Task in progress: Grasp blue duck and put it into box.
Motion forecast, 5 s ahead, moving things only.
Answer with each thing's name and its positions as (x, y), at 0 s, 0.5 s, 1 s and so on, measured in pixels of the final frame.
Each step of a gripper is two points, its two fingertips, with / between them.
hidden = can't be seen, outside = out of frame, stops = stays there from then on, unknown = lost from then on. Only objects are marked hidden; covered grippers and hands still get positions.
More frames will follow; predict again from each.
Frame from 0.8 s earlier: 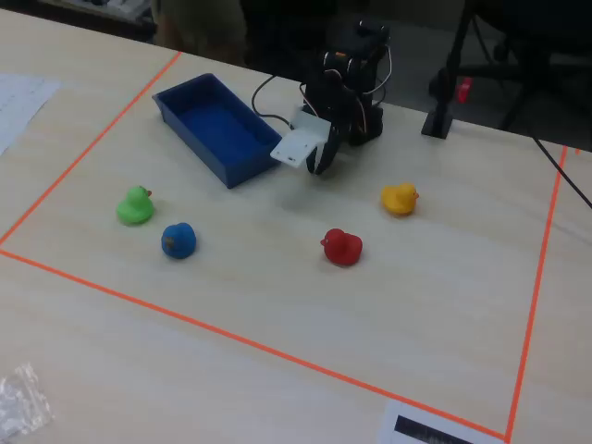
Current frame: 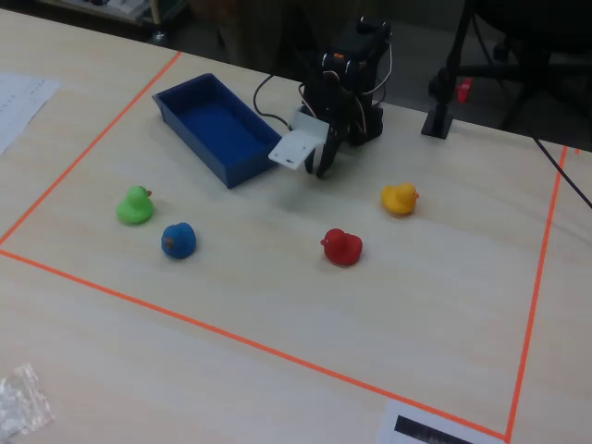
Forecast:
blue rubber duck: (179, 241) (179, 241) (179, 241) (177, 223) (172, 179) (167, 134) (182, 120) (208, 125) (219, 128) stops
black robot gripper: (309, 173)/(320, 178) (253, 183)/(275, 195) (198, 193)/(230, 212) (162, 187)/(195, 209) (154, 158)/(177, 174) (146, 129)/(158, 140) (161, 119)/(167, 127) (189, 121)/(194, 130) (228, 134)/(232, 140) (273, 154)/(279, 157) (312, 171)/(319, 172)

